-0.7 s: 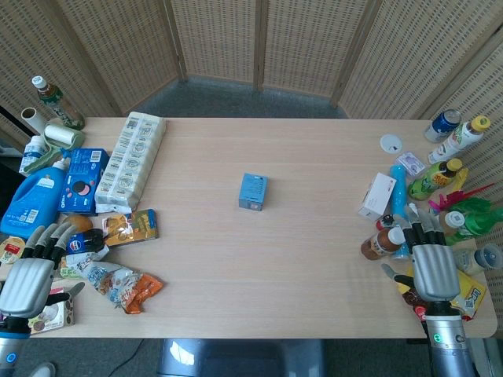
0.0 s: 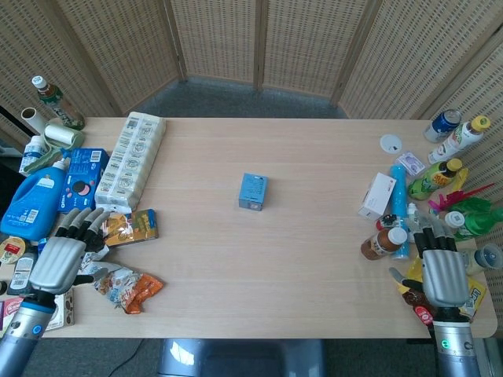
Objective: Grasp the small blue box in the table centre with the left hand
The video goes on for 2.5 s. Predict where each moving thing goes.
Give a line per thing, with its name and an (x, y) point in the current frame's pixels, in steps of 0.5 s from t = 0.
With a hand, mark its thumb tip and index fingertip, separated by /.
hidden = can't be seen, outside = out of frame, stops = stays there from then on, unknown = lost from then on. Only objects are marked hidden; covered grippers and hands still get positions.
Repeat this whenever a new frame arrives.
left robot hand: (106, 270)/(108, 213) (164, 240)/(181, 190) (212, 220)/(234, 175) (237, 212)/(259, 170) (247, 213)/(262, 177) (245, 203)/(258, 166)
right robot hand: (391, 269)/(406, 219) (413, 276)/(434, 227) (435, 284)/(462, 235) (454, 291)/(486, 244) (460, 295)/(495, 249) (445, 289)/(477, 242)

